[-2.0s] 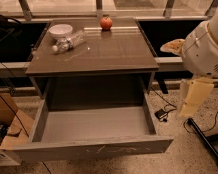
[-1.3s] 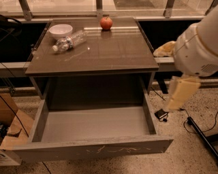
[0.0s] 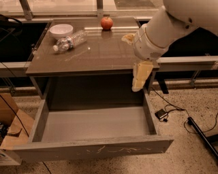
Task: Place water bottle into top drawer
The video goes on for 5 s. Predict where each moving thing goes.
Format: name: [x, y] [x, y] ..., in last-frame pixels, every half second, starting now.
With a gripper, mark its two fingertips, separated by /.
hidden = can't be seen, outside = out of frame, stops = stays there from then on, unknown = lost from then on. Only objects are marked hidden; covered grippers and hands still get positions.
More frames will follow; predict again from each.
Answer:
robot gripper: [122, 39]/[136, 90] [117, 37]/[130, 86] [112, 35]/[124, 81] [104, 33]/[116, 77] [94, 29]/[104, 71] [87, 26]/[96, 66] [83, 24]/[90, 61] [80, 21]/[87, 57] [76, 23]/[83, 58] [75, 23]/[81, 58] [74, 21]/[80, 56]

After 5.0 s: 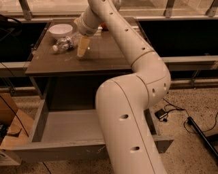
clear plastic water bottle: [70, 41] [70, 41] [70, 41] [70, 42] [69, 43] [67, 43] [66, 39] [73, 29] [78, 29] [79, 33] [80, 36]
robot gripper: [74, 21]/[80, 56] [73, 22]/[78, 57] [72, 23]/[77, 57] [70, 31]/[74, 53] [67, 35]/[71, 50] [65, 35]/[69, 48] [66, 32]/[69, 43] [73, 23]/[76, 34] [77, 23]/[81, 34] [79, 26]/[82, 38] [78, 29]/[83, 40]

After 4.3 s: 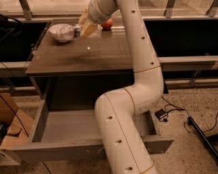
clear plastic water bottle: [79, 32] [80, 35] [80, 37] [80, 38] [80, 36] [80, 36] [80, 37] [78, 38] [78, 44] [82, 42] [86, 39]
robot gripper: [79, 25]/[82, 37] [78, 28]/[82, 39] [78, 31]/[83, 42] [78, 32]/[83, 43] [77, 29]/[84, 40] [77, 30]/[84, 41] [78, 30]/[84, 41] [75, 32]/[82, 43] [76, 38]/[81, 48] [79, 36]/[85, 46] [82, 34]/[90, 43]

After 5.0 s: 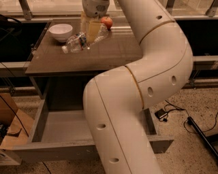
clear plastic water bottle: [86, 39] [87, 43] [88, 47] [89, 51] [90, 53] [91, 63] [93, 74] [95, 85] [100, 96] [104, 106] [110, 114]
robot gripper: [82, 34]/[90, 43] [83, 37]/[91, 47] [85, 41]/[93, 50] [86, 44]/[94, 54] [87, 46]/[97, 57] [89, 54]/[99, 69] [90, 64]/[99, 79] [92, 76]/[101, 90] [98, 88]/[105, 100] [103, 99]/[108, 111] [109, 107]/[114, 119]

